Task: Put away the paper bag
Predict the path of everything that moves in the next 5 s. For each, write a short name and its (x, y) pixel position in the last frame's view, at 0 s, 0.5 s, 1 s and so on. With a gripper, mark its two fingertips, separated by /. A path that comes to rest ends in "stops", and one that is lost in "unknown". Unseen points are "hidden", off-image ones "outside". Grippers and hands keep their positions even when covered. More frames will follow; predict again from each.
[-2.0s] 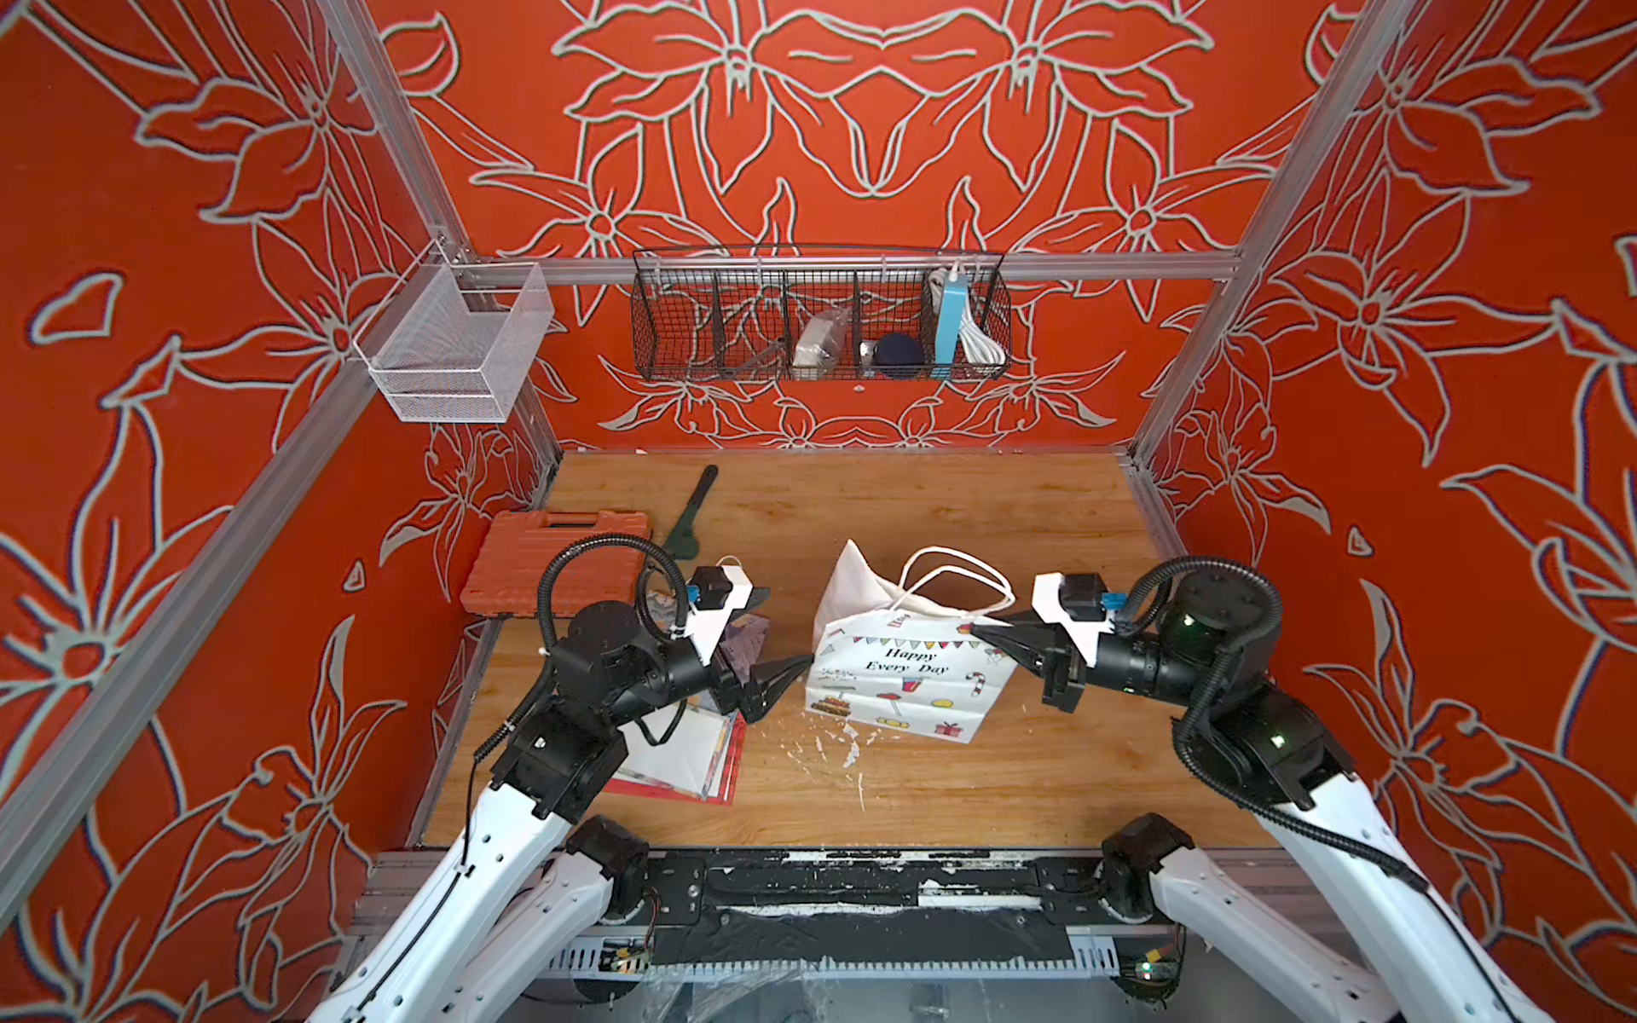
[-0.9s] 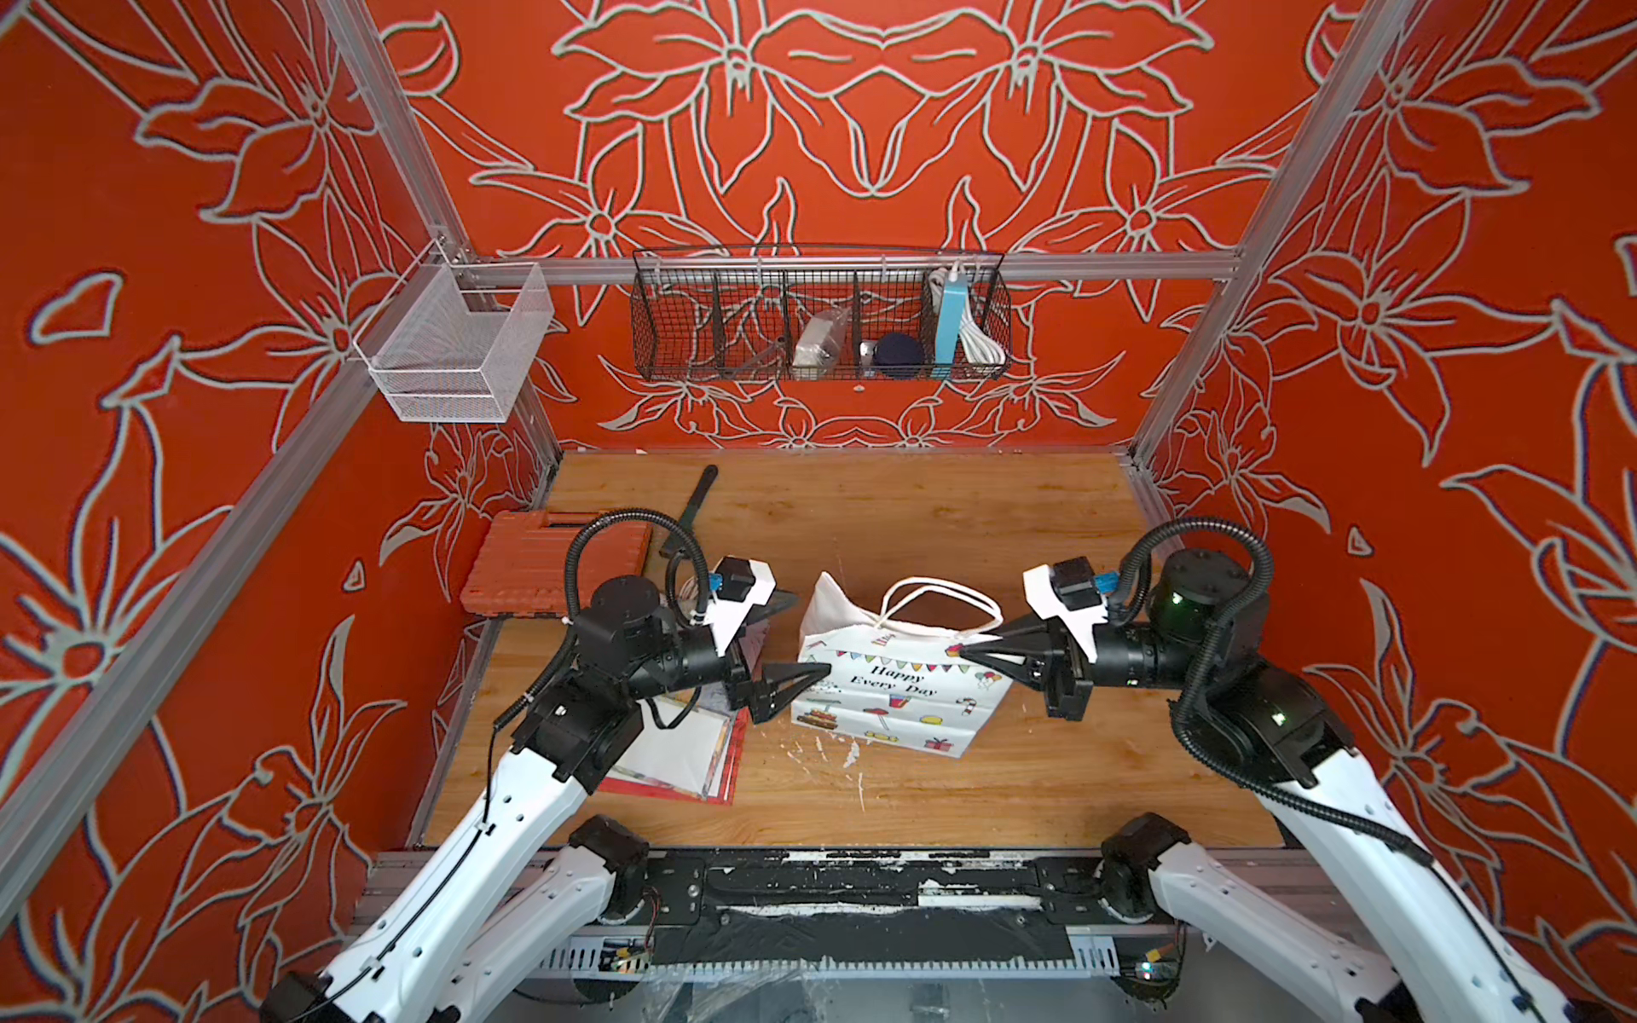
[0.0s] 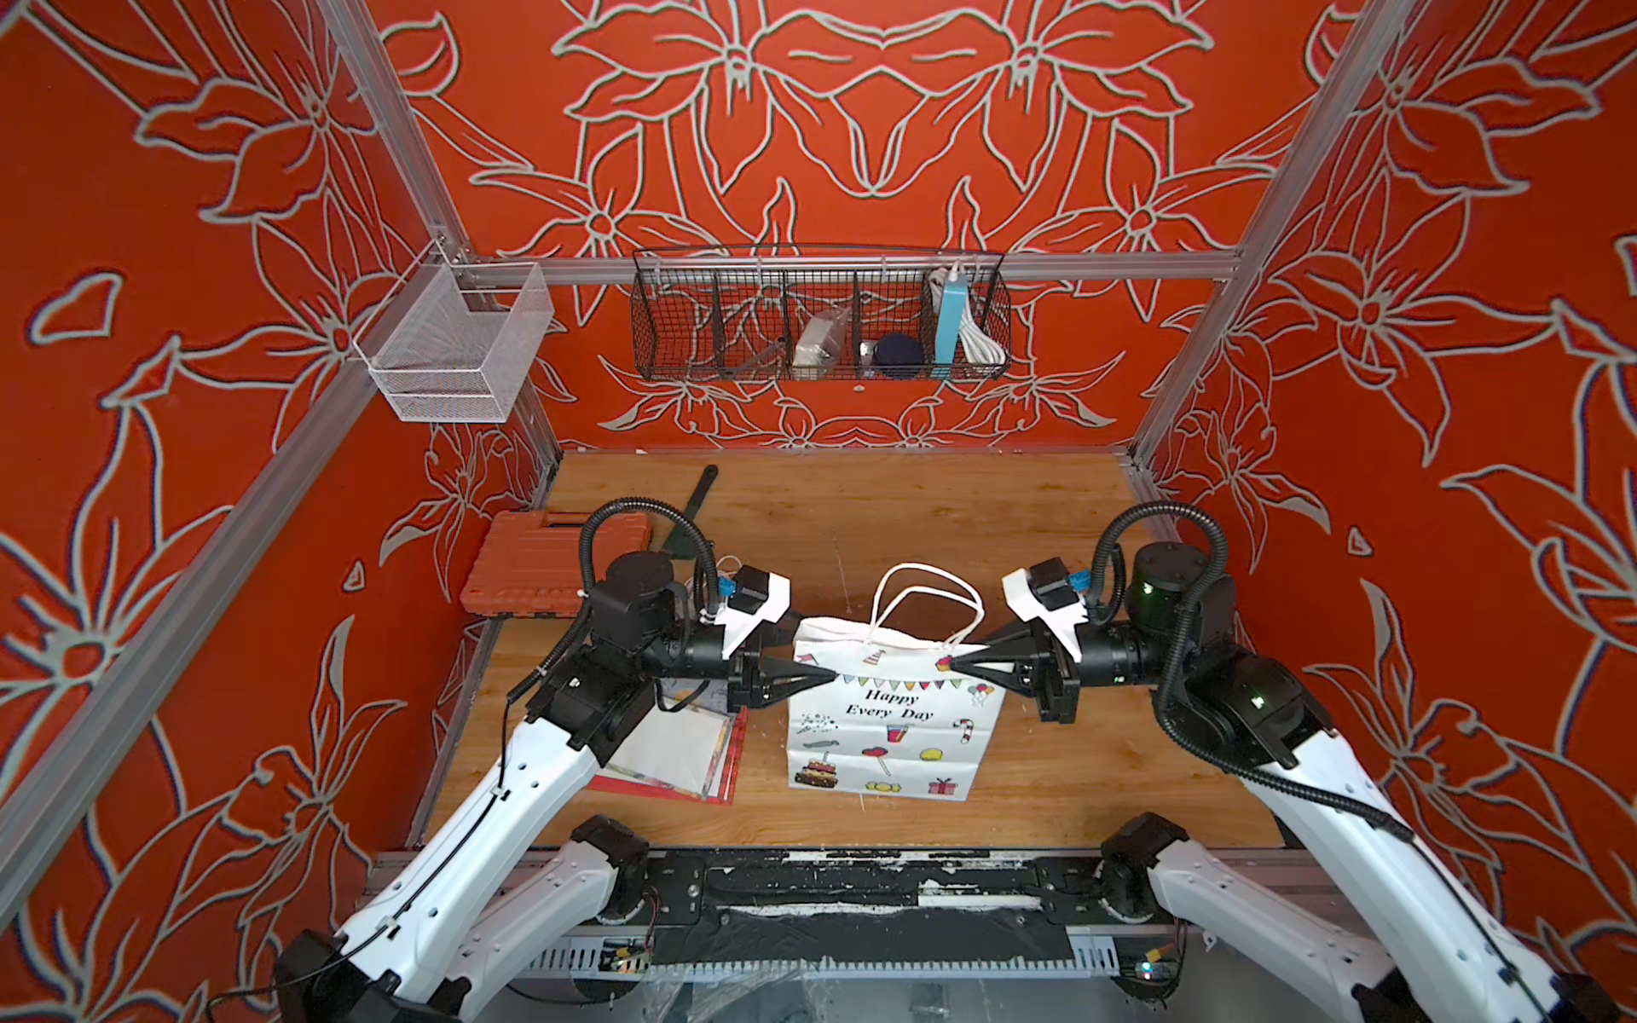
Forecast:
white printed paper gift bag: (893, 698) (893, 698) (898, 701) (899, 659) (893, 627) (880, 623) (883, 636) (881, 655) (886, 670) (890, 673) (890, 693)
robot's left gripper: (830, 636)/(832, 676) (828, 660)/(828, 662) (830, 648)/(830, 650) (813, 592)/(832, 660) (790, 662)/(811, 716) (812, 688)/(815, 729) (795, 660)/(809, 707) (819, 669)/(822, 711) (784, 576)/(820, 645) (826, 626)/(831, 661) (829, 650)/(829, 652)
robot's right gripper: (952, 664)/(952, 663) (955, 671)/(955, 634) (961, 685)/(961, 662) (957, 642)/(957, 642) (955, 607)/(955, 607) (944, 607)/(944, 606) (958, 631)/(958, 630) (943, 637)/(943, 637) (944, 646)/(944, 645) (947, 655)/(947, 654) (954, 661)/(953, 640)

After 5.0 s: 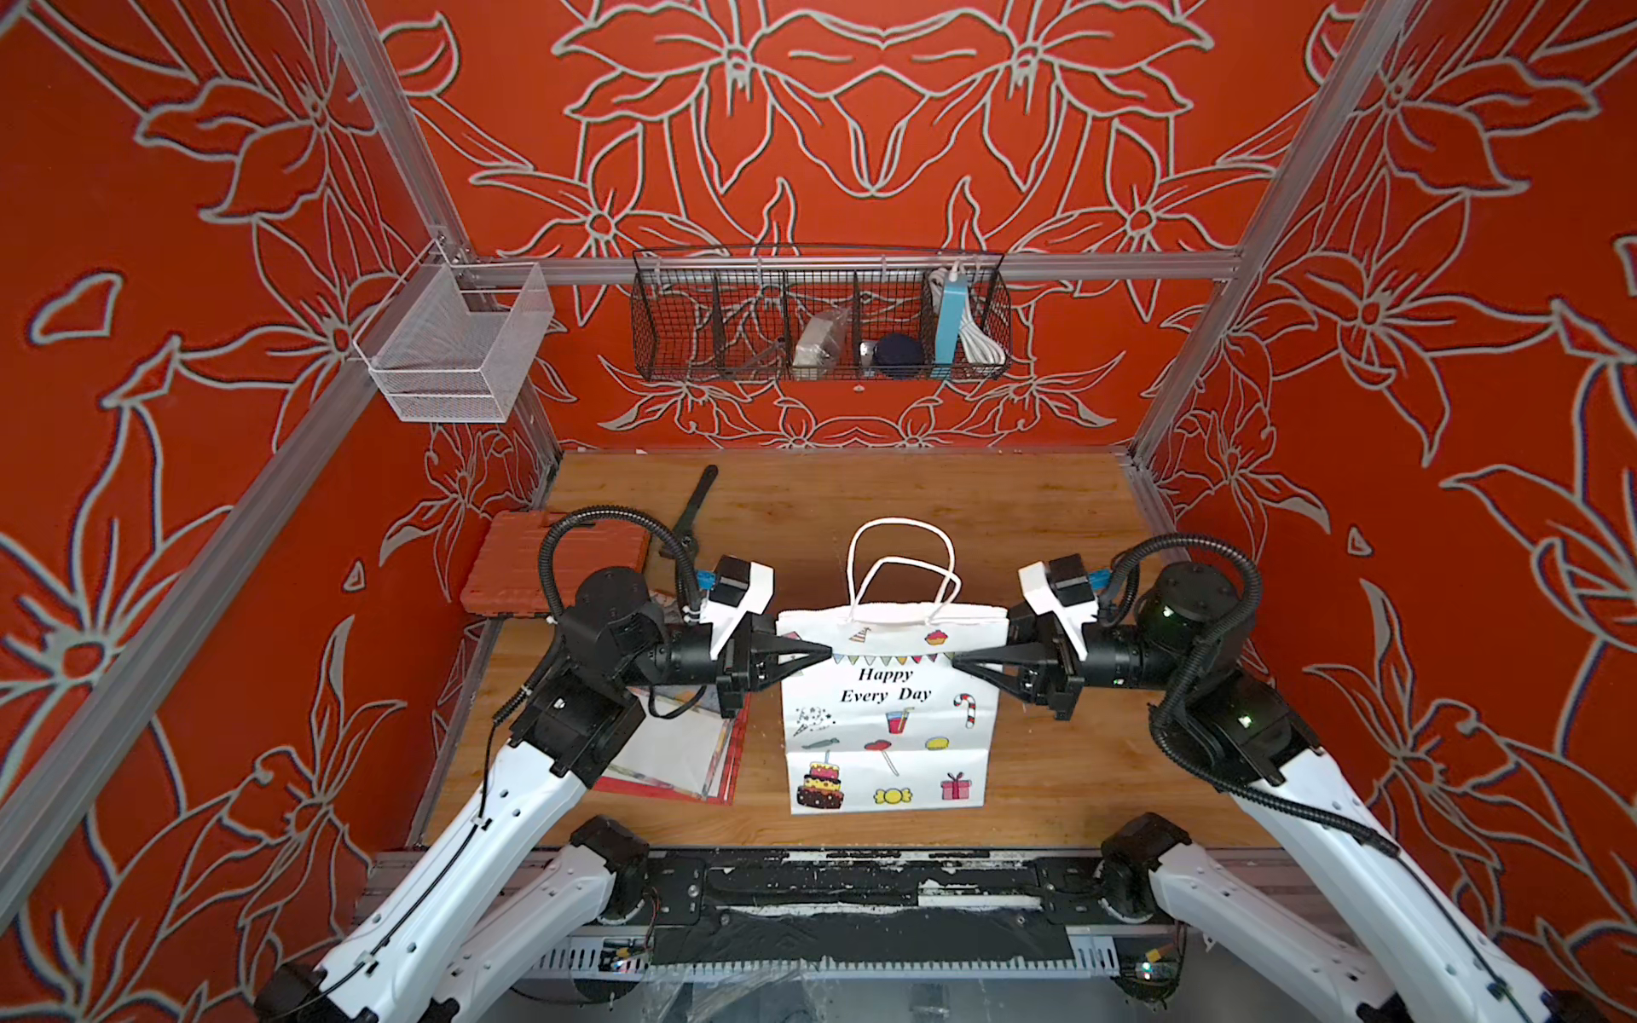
white printed paper gift bag: (890, 693) (890, 688) (890, 688) (886, 679) (878, 678) (882, 663) (892, 655) (890, 645) (897, 630) stops
robot's left gripper: (829, 650)/(829, 652) (831, 648)/(831, 650) (832, 640)/(832, 642) (831, 621)/(831, 623) (828, 621)/(828, 623) (824, 615)/(825, 616) (827, 593)/(827, 595) (824, 577)/(824, 579) (822, 561)/(828, 601) (821, 641)/(821, 671) (820, 663)/(820, 664)
robot's right gripper: (954, 661)/(953, 640) (960, 670)/(958, 636) (958, 684)/(957, 653) (948, 677)/(948, 669) (948, 684)/(947, 671) (963, 688)/(973, 635) (961, 680)/(961, 679) (958, 697)/(958, 670) (964, 687)/(964, 686) (965, 684)/(965, 683) (969, 696)/(970, 667)

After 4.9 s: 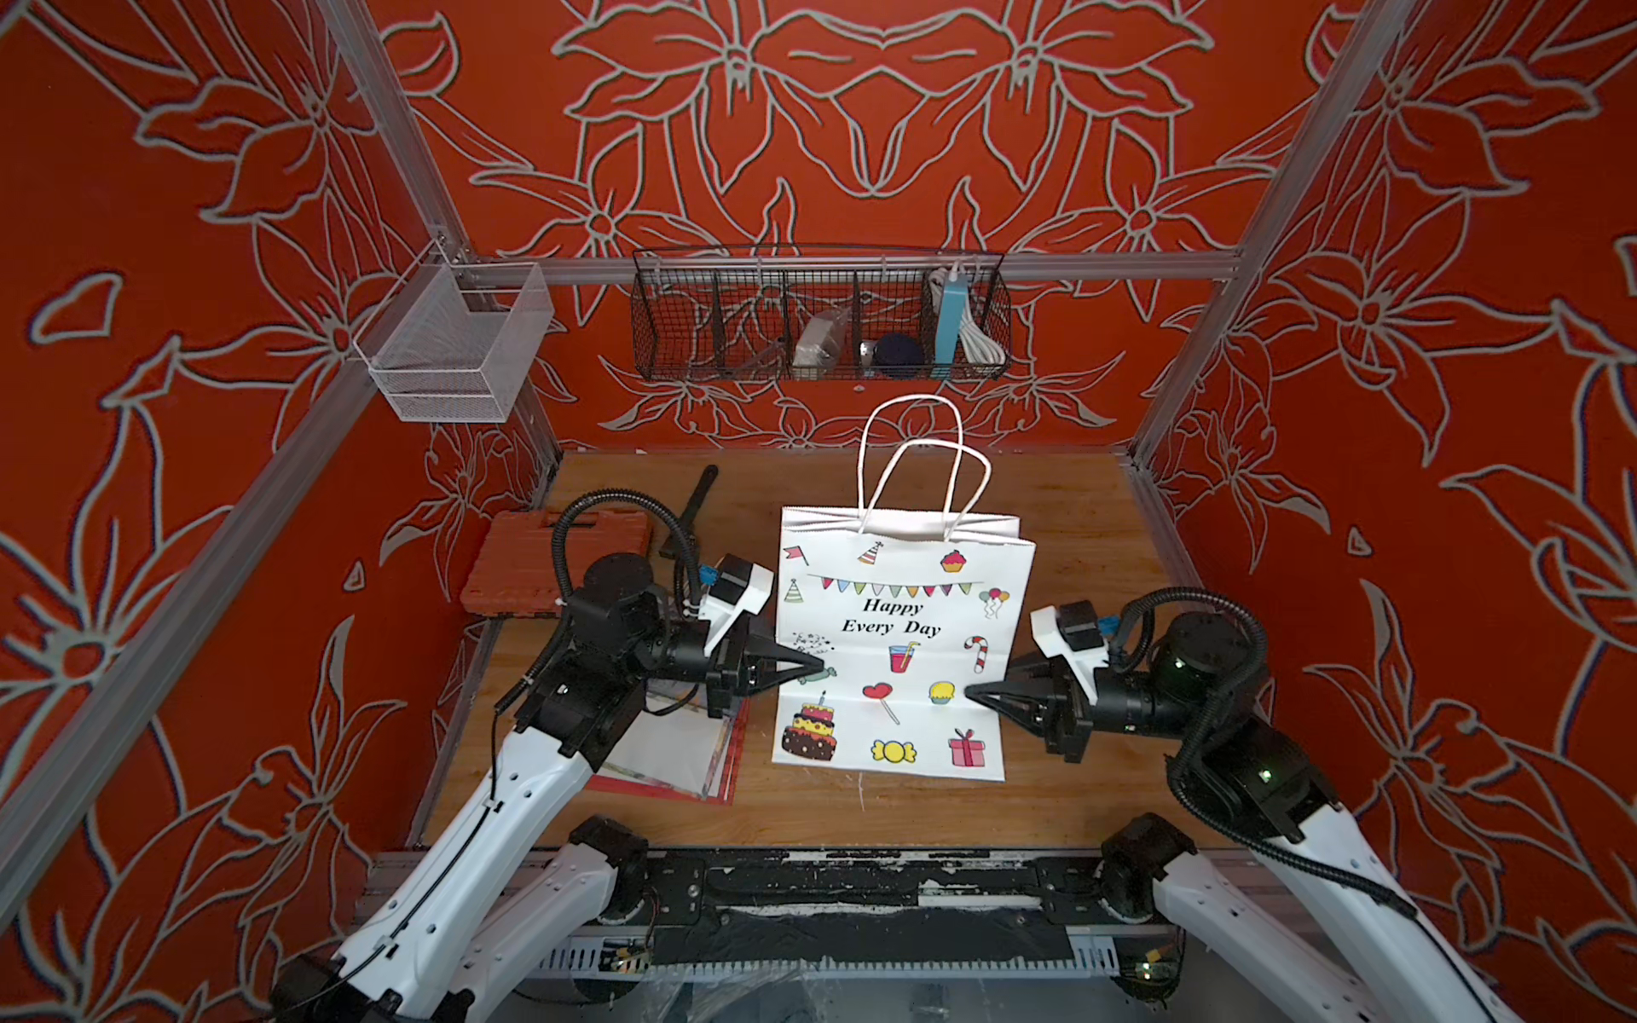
white printed paper gift bag: (898, 627) (895, 598) (905, 594) (913, 593) (934, 586) (957, 572) (914, 591) (906, 604) (899, 616) (896, 637) (895, 652)
robot's left gripper: (820, 664)/(820, 666) (819, 649)/(819, 651) (827, 652)/(827, 654) (841, 663)/(841, 665) (806, 582)/(833, 635) (761, 577)/(802, 625) (828, 613)/(839, 655) (837, 633)/(837, 634) (834, 653)/(834, 655) (832, 672)/(832, 673) (830, 685)/(830, 687)
robot's right gripper: (966, 687)/(966, 679) (1039, 756)/(1059, 695) (972, 709)/(984, 647) (959, 671)/(961, 637) (975, 659)/(975, 658) (987, 640)/(988, 639) (955, 668)/(955, 667) (949, 673)/(949, 660) (953, 646)/(953, 644) (963, 633)/(968, 614) (976, 605)/(977, 604)

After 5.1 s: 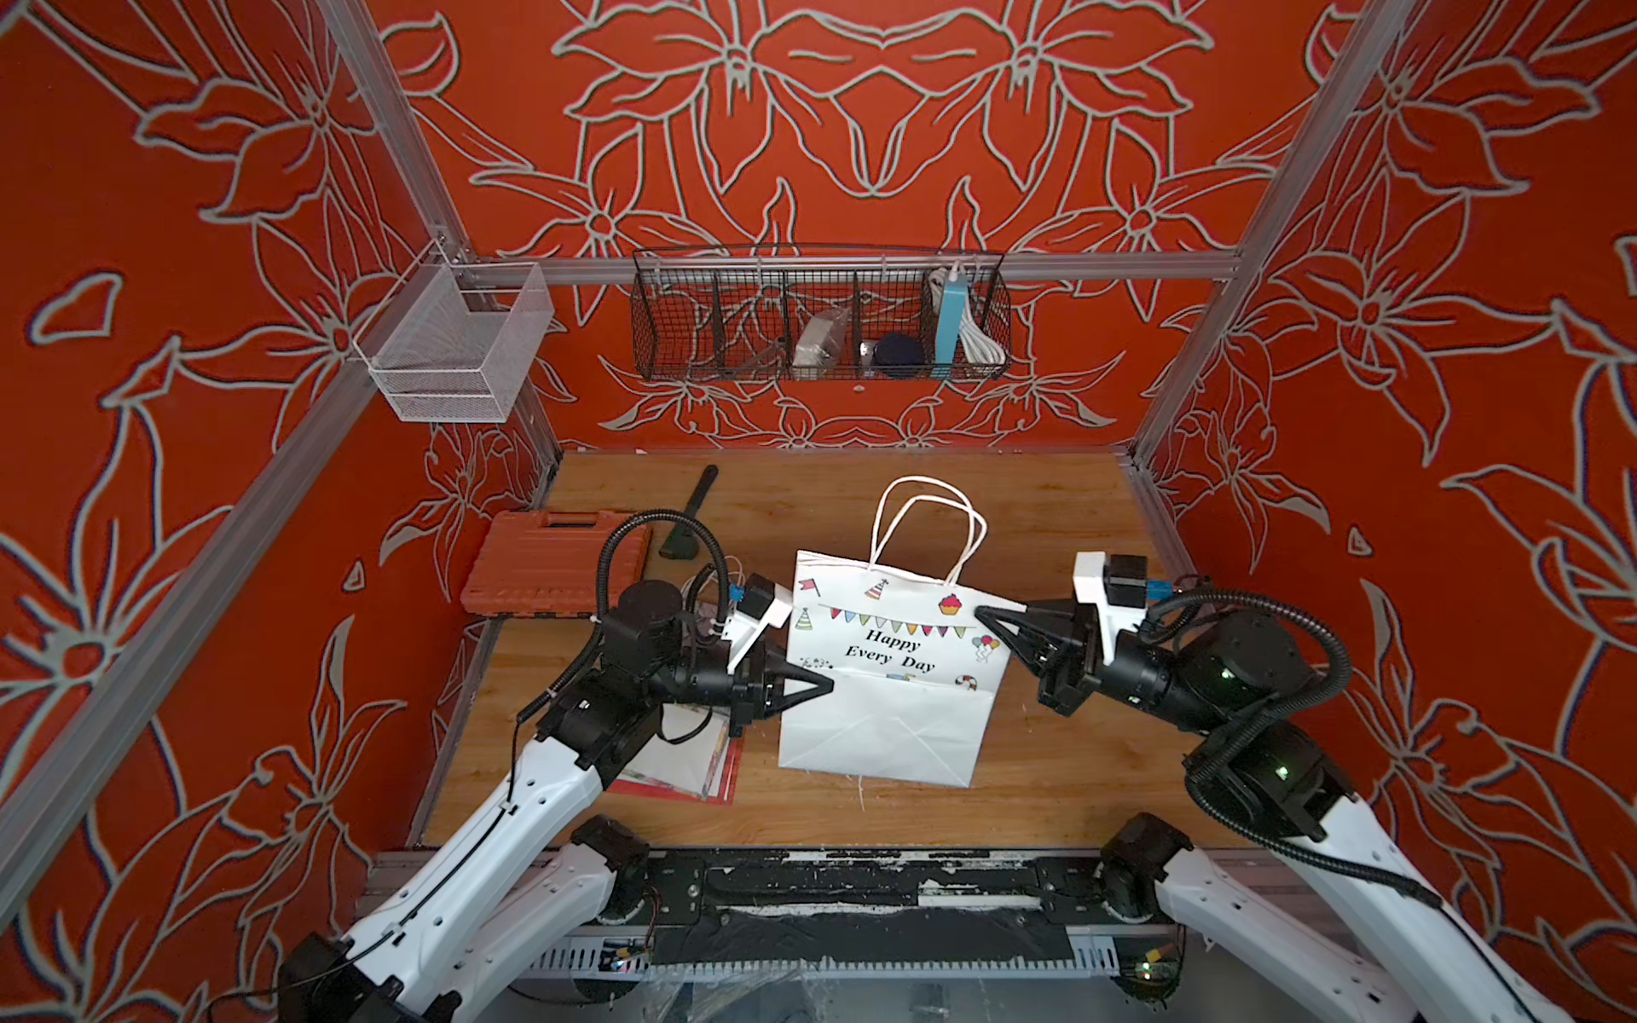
white printed paper gift bag: (895, 655) (893, 649) (889, 626) (896, 615) (909, 628) (903, 658) (901, 674) (887, 683) (871, 690) (855, 697) (854, 702)
robot's left gripper: (830, 685)/(830, 687) (827, 690)/(827, 691) (821, 677)/(821, 679) (827, 665)/(828, 669) (824, 626)/(827, 641) (823, 616)/(824, 625) (811, 611)/(812, 614) (745, 537)/(789, 586) (687, 558)/(743, 558) (677, 595)/(733, 587) (652, 605)/(713, 598)
robot's right gripper: (978, 604)/(978, 604) (1000, 638)/(1012, 599) (967, 709)/(980, 647) (962, 659)/(962, 658) (979, 694)/(979, 693) (976, 706)/(976, 705) (973, 713)/(973, 712) (957, 697)/(957, 696) (900, 682)/(900, 682) (895, 700)/(902, 700) (949, 643)/(1006, 640)

